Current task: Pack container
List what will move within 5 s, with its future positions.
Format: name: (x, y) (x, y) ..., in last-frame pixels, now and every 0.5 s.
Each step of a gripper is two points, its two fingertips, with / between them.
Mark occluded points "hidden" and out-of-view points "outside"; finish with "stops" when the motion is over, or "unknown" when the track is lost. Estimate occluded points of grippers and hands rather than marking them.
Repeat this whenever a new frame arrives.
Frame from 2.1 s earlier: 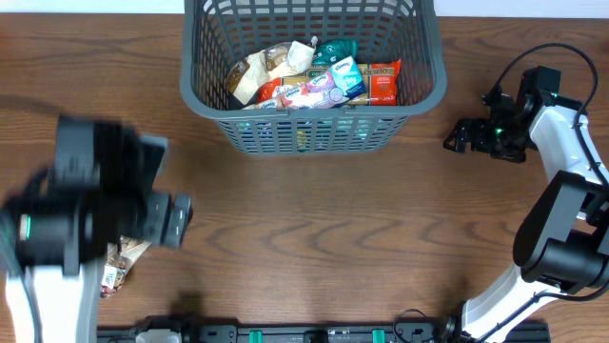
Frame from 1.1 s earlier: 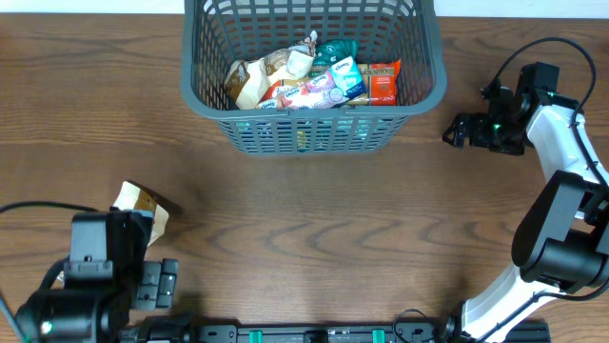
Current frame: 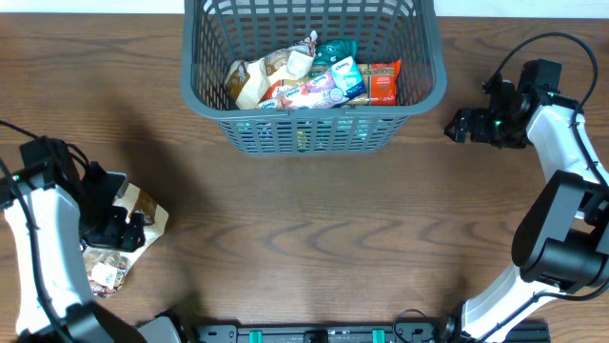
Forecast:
cream and brown snack pouch: (118, 240) (120, 238) (118, 235) (101, 175) (131, 69) (185, 48) (243, 51) (301, 53) (297, 54) stops
robot's left gripper: (84, 235)/(134, 242) (88, 235)/(133, 242) (113, 247)/(134, 253) (106, 184)/(114, 185) (123, 59)/(130, 60) (257, 7)/(261, 11) (294, 52)/(305, 70) (224, 6)/(267, 47) (94, 51)/(167, 74) (107, 164)/(174, 178) (127, 209)/(186, 221)
robot's right gripper: (452, 131)/(492, 136) (451, 133)/(491, 138) (450, 136)/(490, 141) (450, 136)/(490, 142) (450, 137)/(490, 143) (450, 139)/(489, 144) (449, 140)/(489, 145) (465, 108)/(507, 112) (490, 76)/(542, 79) (472, 123)/(532, 117) (433, 216)/(485, 207)

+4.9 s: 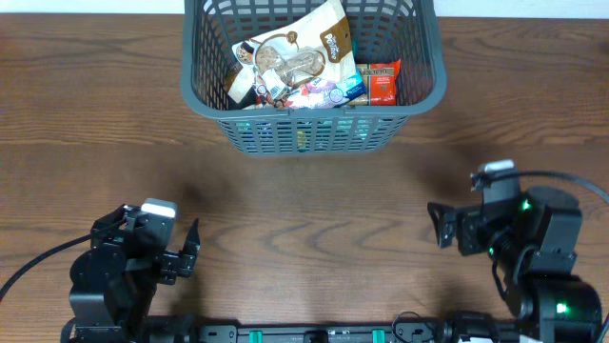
robot's left gripper: (127, 208)/(186, 221) (127, 209)/(187, 222) (127, 209)/(187, 222) (127, 209)/(187, 222) (127, 209)/(187, 222) (127, 209)/(187, 222) (127, 209)/(187, 222) (127, 210)/(187, 223) (150, 211)/(206, 222) (166, 198)/(216, 206) (166, 197)/(217, 205)
robot's right gripper: (436, 206)/(489, 197) (427, 238)/(476, 230) (427, 237)/(477, 229) (418, 212)/(470, 197) (417, 197)/(470, 187) (422, 197)/(474, 191) stops

